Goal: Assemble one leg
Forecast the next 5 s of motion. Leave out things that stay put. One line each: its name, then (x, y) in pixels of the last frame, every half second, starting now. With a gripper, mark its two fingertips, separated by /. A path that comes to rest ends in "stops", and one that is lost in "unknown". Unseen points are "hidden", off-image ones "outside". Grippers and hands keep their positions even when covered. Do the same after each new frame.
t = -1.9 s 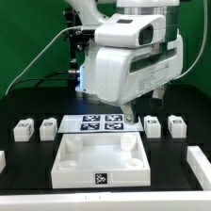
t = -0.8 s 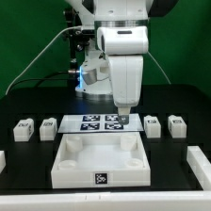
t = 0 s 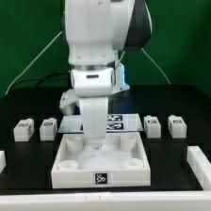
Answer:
white square tabletop: (101, 160) (102, 163) (101, 165) (109, 167) (137, 173) (151, 175) stops
gripper: (97, 149)/(96, 135) (96, 147)/(96, 141) (96, 144)/(96, 143) (96, 144)/(96, 143) (126, 152)/(126, 150) (140, 152)/(140, 151) (140, 156)/(139, 149) (141, 161)/(137, 145) (140, 161)/(137, 144) (146, 133)/(152, 120) (167, 126)/(191, 117)

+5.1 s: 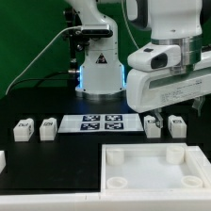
white table leg with tags: (177, 126) (177, 126) (177, 126) (177, 126) (177, 126) (177, 126) (177, 126) (179, 126) (177, 119) (171, 101) (172, 93)
gripper: (166, 126)/(192, 117) (172, 124)/(204, 119) (176, 119)/(208, 116) (174, 117)/(205, 113) (170, 123)/(199, 120) (169, 124)/(198, 123) (171, 125)/(194, 124) (176, 125)/(189, 124) (175, 124)/(188, 123) (166, 98)/(181, 97) (168, 76)/(184, 74)

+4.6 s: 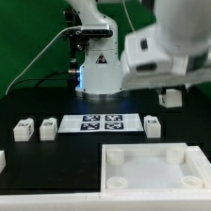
white table leg with tags: (170, 97) (172, 93) (175, 88) (180, 94) (186, 117) (194, 139) (194, 147) (193, 156) (193, 161) stops
gripper: (166, 92)/(181, 90) (167, 77)/(183, 75) (167, 64)/(186, 61) (165, 68)/(184, 65) (180, 93)/(200, 89) (181, 118)/(201, 114) (184, 126)/(204, 122) (181, 134)/(200, 130) (182, 140)/(202, 136) (174, 141)/(209, 135) (170, 142)/outside

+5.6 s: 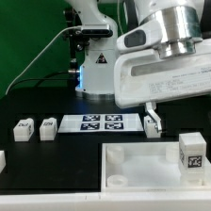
gripper: (168, 131)/outside (168, 130)/outside (168, 130)/outside (169, 122)/outside (170, 127)/outside (171, 139)/outside (179, 145)/outside (187, 142)/(208, 141) (192, 143)/(209, 148) (197, 141)/(209, 149) (200, 142)/(209, 150)

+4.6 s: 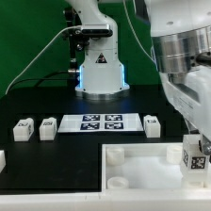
gripper: (200, 143)/(208, 151) (193, 140)/outside (178, 143)/outside (174, 151)/outside (186, 150)/(208, 152) (193, 150)/(204, 156) (199, 148)/(209, 159) (177, 149)/outside (169, 154)/outside (180, 152)/(202, 153) (180, 150)/(194, 155)

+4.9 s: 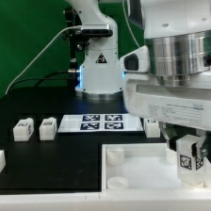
white table leg with tags: (191, 164) (192, 164) (194, 165) (195, 165) (195, 165) (196, 165) (193, 165) stops
gripper: (179, 151)/(196, 155) (185, 148)/(189, 155) (181, 148)/(203, 160) (176, 154)/outside (177, 154)/outside (188, 152)/(209, 153) (189, 151)/(202, 159) (196, 150)/(200, 161) (179, 153)/outside (172, 159)/outside (178, 159)/outside

